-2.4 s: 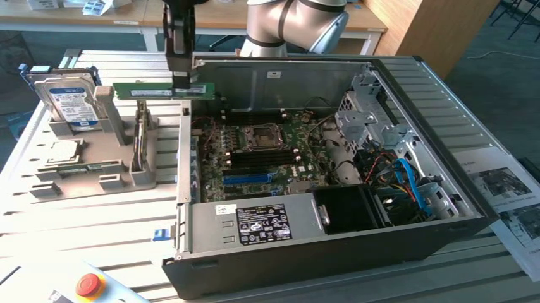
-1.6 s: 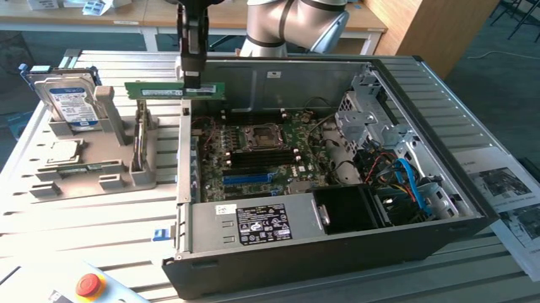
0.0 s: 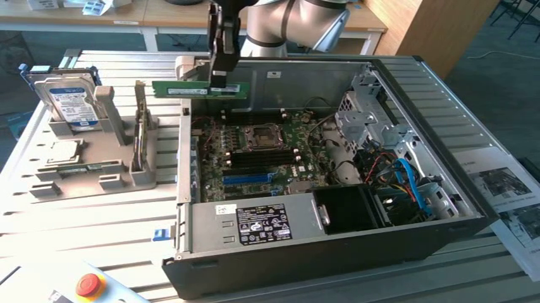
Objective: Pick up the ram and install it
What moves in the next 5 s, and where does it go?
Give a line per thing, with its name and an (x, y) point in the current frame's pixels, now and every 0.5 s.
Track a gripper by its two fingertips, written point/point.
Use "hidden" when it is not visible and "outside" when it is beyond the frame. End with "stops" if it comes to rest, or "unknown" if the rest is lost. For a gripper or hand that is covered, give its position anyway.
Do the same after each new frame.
green RAM stick: (200, 90) (207, 90) (215, 90) (224, 89) (231, 89) (237, 88) (242, 88) (246, 88) (249, 88) stops
gripper: (216, 86)/(216, 87) (223, 86)/(224, 86) (231, 85)/(231, 86) (240, 85)/(240, 86) (247, 85)/(247, 86) (254, 85)/(254, 85) (261, 85)/(261, 85) (264, 84)/(264, 85) stops

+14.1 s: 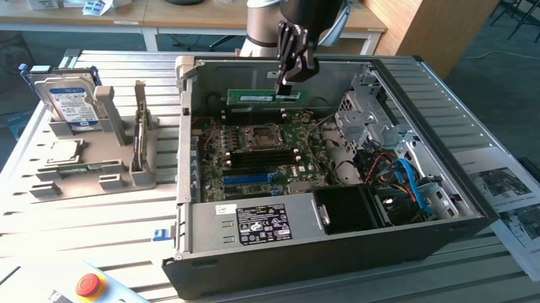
green RAM stick: (267, 98) (267, 98) (267, 98) (267, 98) (268, 98) (270, 98) (272, 99) (271, 102) (270, 106) (270, 110) (269, 114)
gripper: (281, 93)/(281, 94) (281, 95)/(281, 96) (281, 95)/(281, 96) (281, 95)/(281, 96) (282, 95)/(282, 96) (286, 95)/(286, 96) (286, 95)/(287, 96) (286, 98)/(286, 99) (285, 102)/(285, 103) (284, 106)/(284, 107) (283, 110)/(283, 111)

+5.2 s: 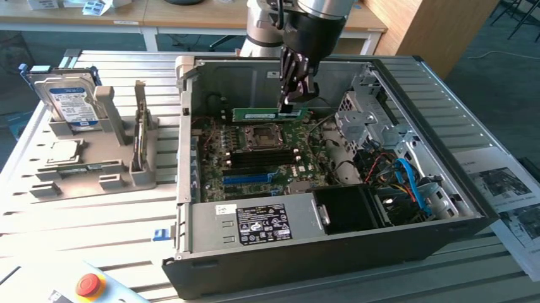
green RAM stick: (269, 115) (270, 116) (271, 116) (271, 116) (272, 117) (271, 120) (271, 123) (270, 126) (270, 129) (270, 133) (269, 136)
gripper: (283, 111)/(283, 112) (283, 111)/(283, 112) (285, 112)/(285, 112) (285, 112)/(285, 112) (286, 112)/(286, 112) (285, 114)/(285, 115) (284, 118)/(285, 119) (284, 122)/(284, 123) (283, 126)/(283, 126) (282, 129)/(283, 130) (282, 132)/(282, 133)

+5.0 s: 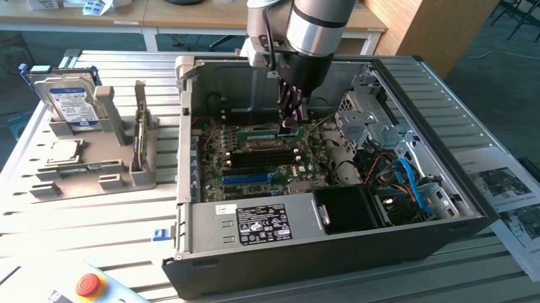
green RAM stick: (269, 136) (269, 140) (269, 143) (268, 146) stops
gripper: (282, 132)/(282, 133) (281, 136)/(281, 136) (280, 139)/(281, 140) (280, 142)/(280, 143) stops

